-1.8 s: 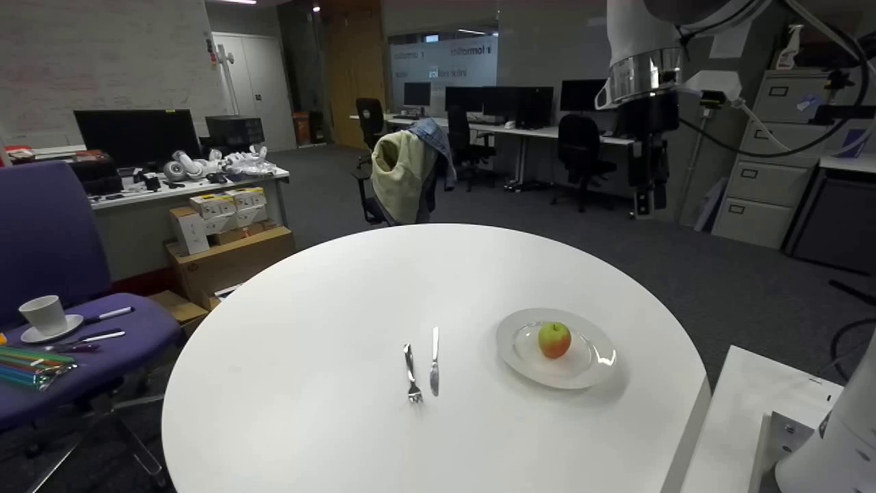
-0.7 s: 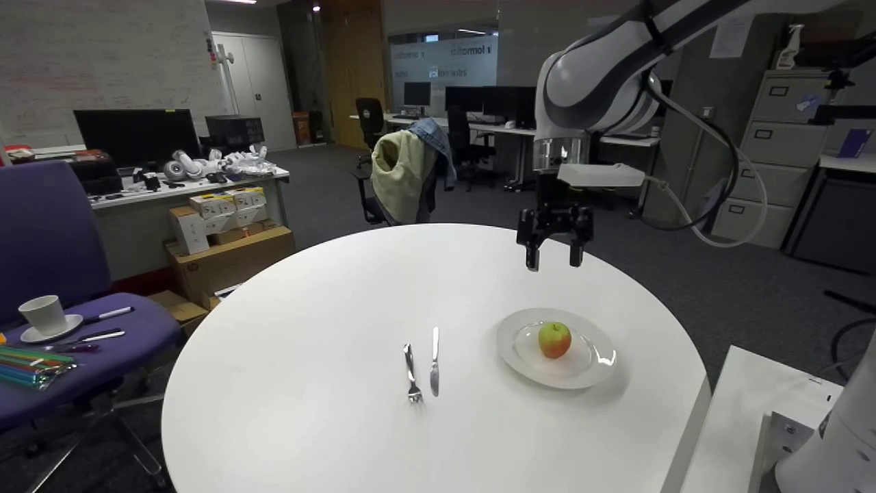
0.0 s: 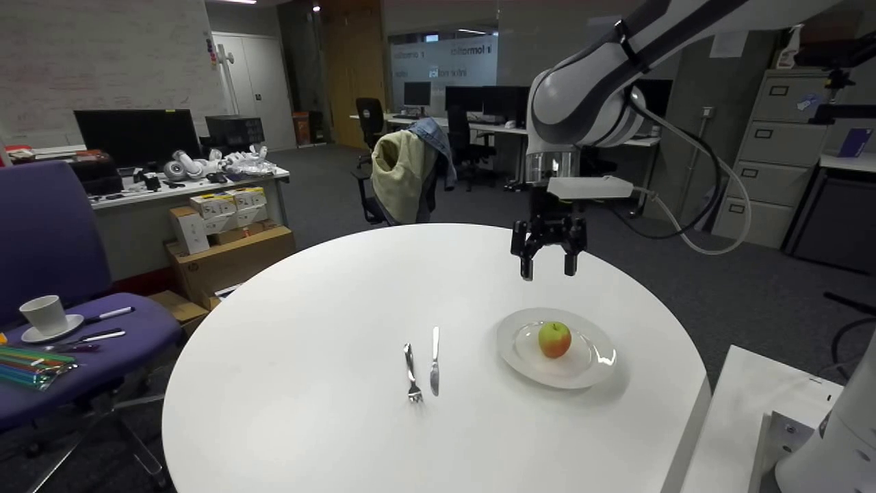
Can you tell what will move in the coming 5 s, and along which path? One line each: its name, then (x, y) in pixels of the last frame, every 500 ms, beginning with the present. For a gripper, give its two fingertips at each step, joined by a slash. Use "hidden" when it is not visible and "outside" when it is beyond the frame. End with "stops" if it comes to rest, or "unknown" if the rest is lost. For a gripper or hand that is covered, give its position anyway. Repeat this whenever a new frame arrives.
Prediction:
gripper: (568, 275)/(529, 281) (531, 287)/(495, 294) (481, 296)/(449, 306) (480, 297)/(448, 307) (465, 305)/(429, 313) (425, 336)/(383, 345) (418, 354)/(375, 363) (419, 357)/(377, 366) (425, 362)/(384, 372) (430, 357)/(389, 366) (434, 360)/(395, 370)

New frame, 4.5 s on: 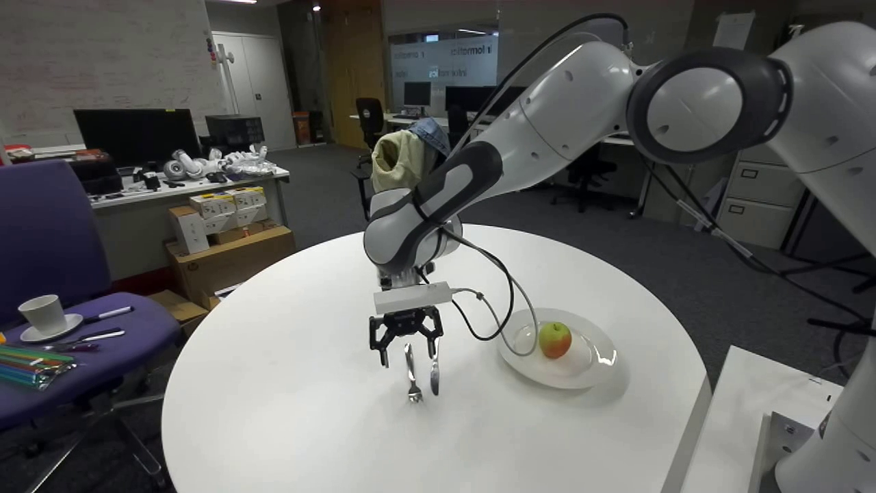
silver fork: (412, 374) (412, 374) (412, 374) (412, 374) (407, 371) (401, 369) (399, 368) (417, 364) (434, 346) (445, 333) (457, 319)
gripper: (431, 357)/(390, 366) (434, 360)/(395, 371) (433, 361)/(396, 372) (420, 364)/(404, 369) (416, 363)/(410, 365) (409, 359)/(402, 361) (401, 366)/(394, 366) (425, 361)/(419, 359) (437, 341)/(430, 338) (461, 330)/(455, 326) (469, 315)/(464, 311)

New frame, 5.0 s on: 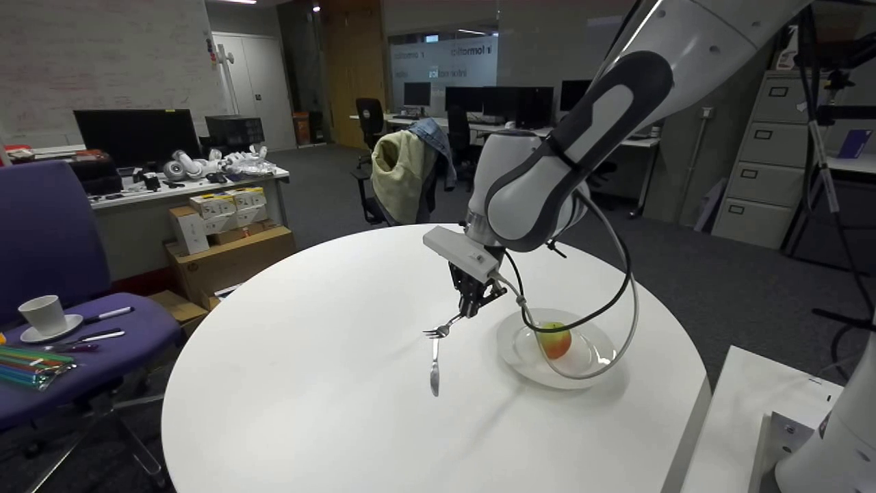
silver fork: (457, 319) (468, 311) (481, 300) (490, 292) (488, 296) (472, 310) (470, 319) (471, 338) (473, 367) (470, 380) (471, 394)
gripper: (469, 315)/(464, 311) (468, 314)/(463, 310) (492, 297)/(488, 293) (503, 294)/(501, 290) (497, 296)/(497, 292) (477, 318)/(478, 313) (477, 324)/(478, 319) (480, 345)/(481, 340) (483, 370)/(485, 365) (474, 382)/(476, 375) (480, 404)/(481, 397)

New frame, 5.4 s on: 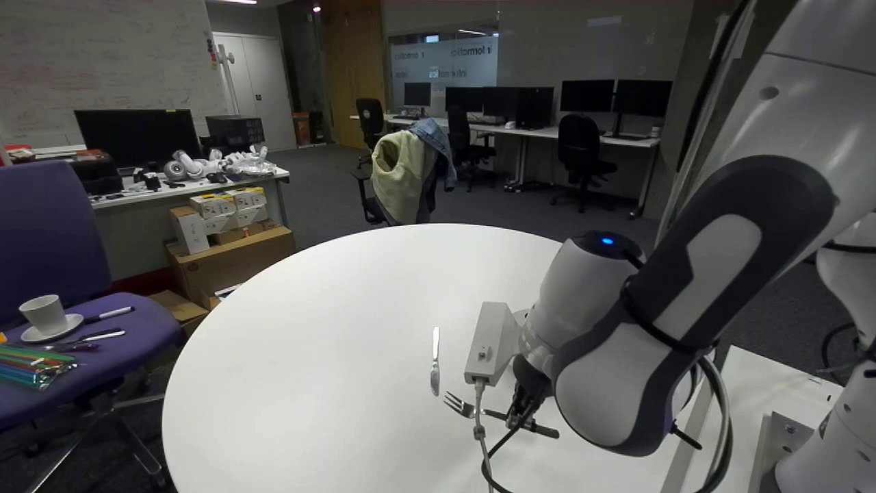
silver fork: (500, 416) (521, 405) (530, 388) (522, 380) (509, 387) (512, 402) (521, 410) (524, 405) stops
gripper: (510, 424)/(511, 417) (532, 413)/(533, 406) (538, 399)/(540, 392) (537, 386)/(538, 380) (511, 393)/(513, 387) (521, 417)/(523, 411) (529, 419)/(531, 413) (531, 412)/(533, 406) (533, 410)/(537, 400) (532, 422)/(542, 393) (526, 419)/(535, 383)

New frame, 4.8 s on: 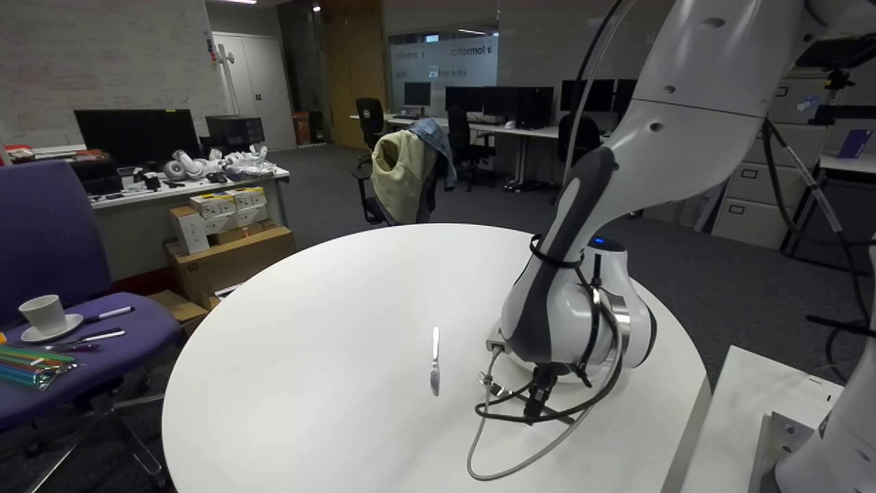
gripper: (528, 420)/(538, 386) (523, 416)/(532, 380) (519, 412)/(527, 375) (528, 418)/(534, 380) (554, 428)/(554, 386) (543, 415)/(541, 371) (512, 384)/(515, 341) (536, 368)/(541, 328) (563, 374)/(566, 334) (565, 372)/(567, 333) (554, 362)/(555, 333)

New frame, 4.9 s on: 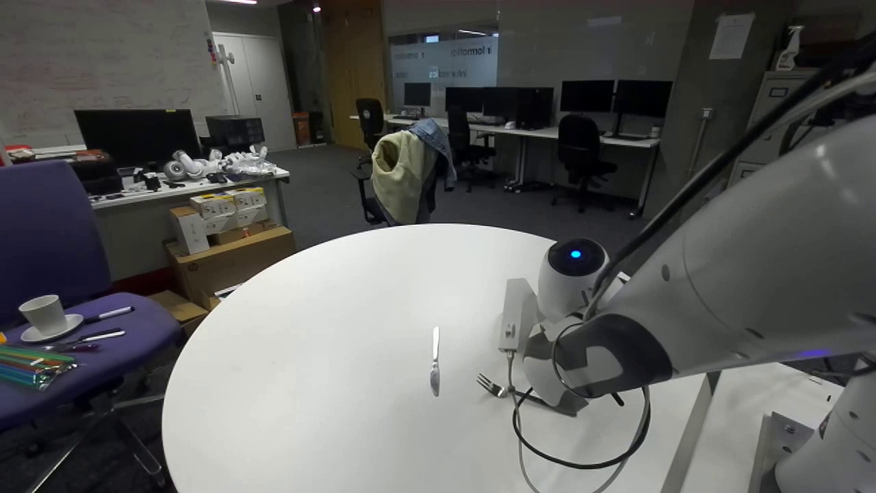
gripper: (556, 364)/(557, 333) (549, 357)/(549, 323) (545, 360)/(545, 318) (542, 363)/(550, 324) (549, 356)/(562, 322) (546, 364)/(561, 331) (544, 372)/(558, 338) (546, 378)/(560, 343) (549, 378)/(561, 347) (538, 378)/(553, 345) (532, 378)/(548, 346)

